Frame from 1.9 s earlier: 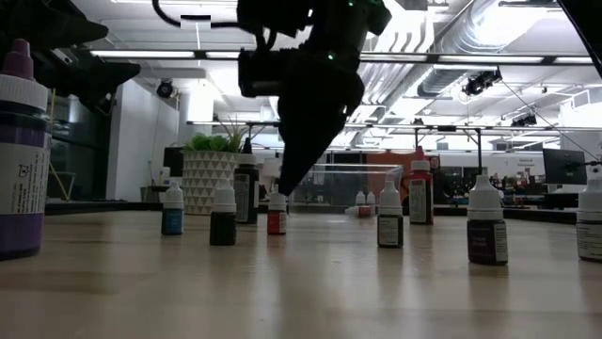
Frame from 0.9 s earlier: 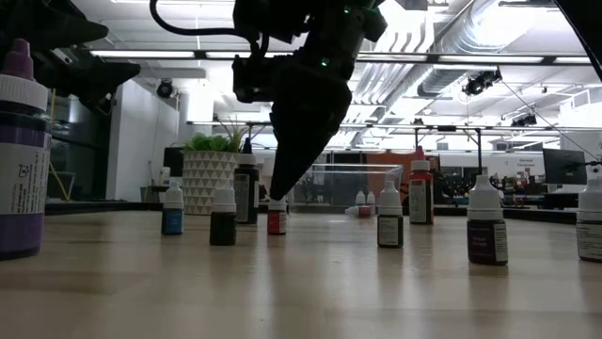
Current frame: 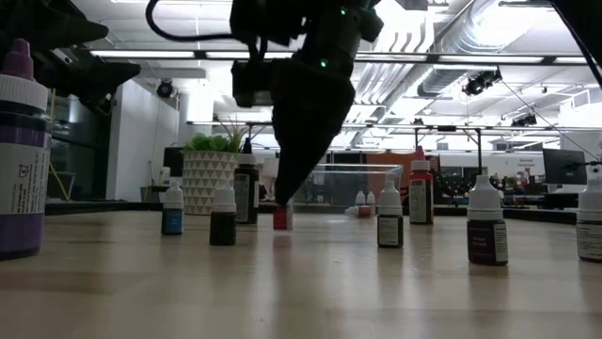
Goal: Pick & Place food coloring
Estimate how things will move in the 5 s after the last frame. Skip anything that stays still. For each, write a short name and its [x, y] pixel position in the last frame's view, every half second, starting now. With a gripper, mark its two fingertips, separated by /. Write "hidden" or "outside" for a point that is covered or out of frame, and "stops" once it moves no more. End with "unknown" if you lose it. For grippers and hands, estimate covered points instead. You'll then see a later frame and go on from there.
small red food coloring bottle: [283, 205] [279, 139] [288, 85] [324, 73] [357, 111] [365, 157] [370, 173] [374, 188] [377, 199] [377, 203] [377, 204]
robot's right gripper: [280, 201]/[280, 202] [266, 118]/[269, 121] [278, 84]/[282, 89] [326, 60]/[328, 63] [359, 111]/[362, 112] [363, 153]/[367, 153] [374, 168]/[379, 168] [376, 182]/[382, 182] [372, 193]/[377, 193] [371, 192]/[378, 193] [366, 189]/[377, 190]

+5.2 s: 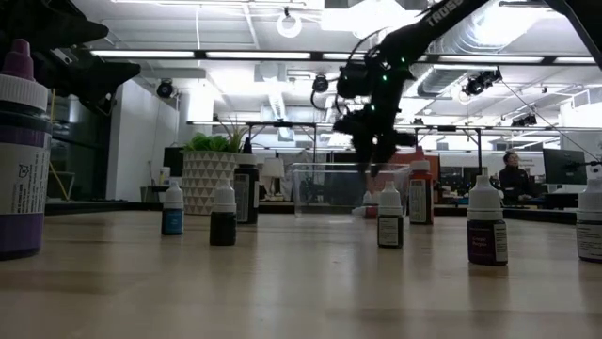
small dark bottle with white label: [595, 218] [595, 218] [595, 218] [595, 218] [595, 218] [595, 218] [595, 218] [595, 218] [596, 218] [598, 219] [560, 166]
robot's right gripper: [361, 176]/[372, 178] [340, 100]/[345, 103] [368, 29]/[363, 43] outside/[469, 14] outside/[585, 79] outside/[579, 181] outside/[568, 218] outside/[560, 219] outside/[586, 219] outside/[597, 216] [572, 177]/[558, 183]

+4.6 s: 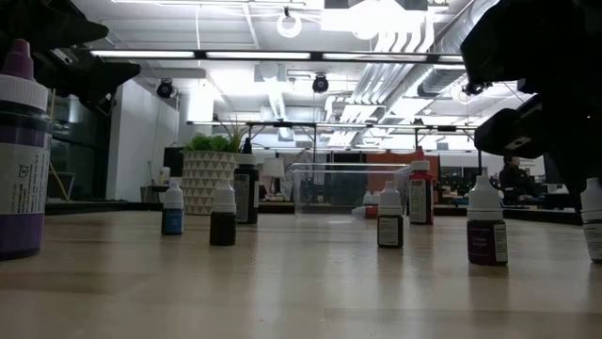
small dark bottle with white label: [599, 219] [546, 147] [460, 79] [358, 14] [356, 56] [365, 99] [374, 139] [385, 161] [384, 173] [383, 186] [388, 191]
robot's right gripper: outside/[597, 216] [558, 148]/[544, 155] [450, 23]/[443, 32] outside [353, 58]/[355, 59] [365, 90]/[368, 91] [372, 137]/[376, 137] [382, 157]/[386, 158] [381, 168]/[385, 168] [379, 180]/[383, 180] [383, 181]/[388, 182]

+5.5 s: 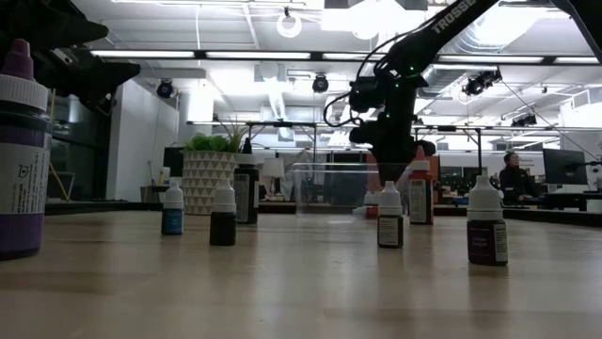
robot's right gripper: [384, 187]/[389, 188] [383, 187]/[391, 188] [374, 167]/[383, 168] [355, 119]/[360, 121] [347, 75]/[346, 80] [400, 58]/[393, 68] [441, 71]/[438, 82] [462, 69]/[466, 85] [478, 95]/[478, 110] [473, 128]/[471, 137] [494, 109]/[484, 135]

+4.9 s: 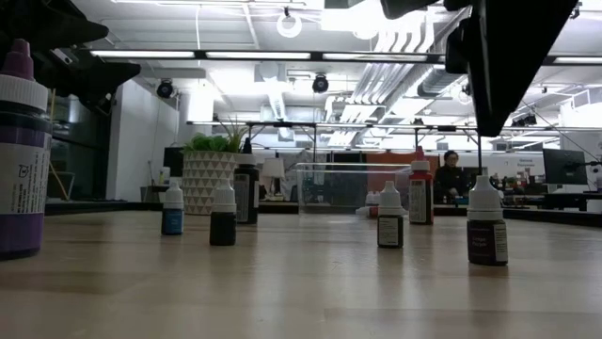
small purple food coloring bottle: [486, 221] [486, 221] [486, 221] [486, 221] [486, 221] [483, 221] [480, 220] [468, 187] [439, 104] [410, 20] hidden
robot's right gripper: [495, 117]/[484, 136] [449, 122]/[465, 145] [469, 186]/[485, 197] [475, 208]/[487, 212] [487, 208]/[492, 211] [484, 208]/[486, 209] [484, 208]/[485, 209] [485, 207]/[485, 208] [473, 142]/[473, 146] [447, 10]/[447, 20] outside

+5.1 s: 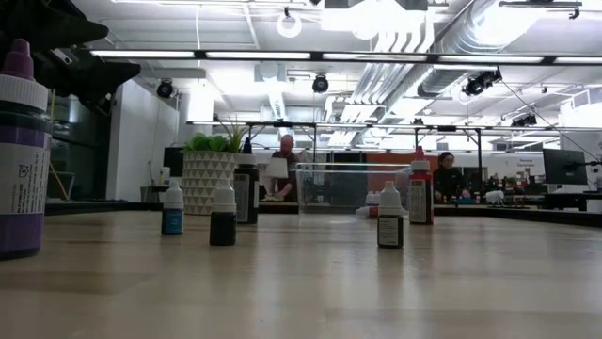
small purple food coloring bottle: hidden [306, 5] [347, 82] [379, 146] [392, 173] [392, 186] [390, 195] hidden hidden hidden hidden
robot's right gripper: outside [309, 3]/[311, 4] [347, 79]/[349, 79] [382, 149]/[384, 149] [393, 165]/[395, 165] [391, 182]/[394, 182] [387, 194]/[390, 194] [385, 195]/[390, 195] [383, 188]/[389, 189] [364, 140]/[368, 140] [304, 81]/[304, 81]

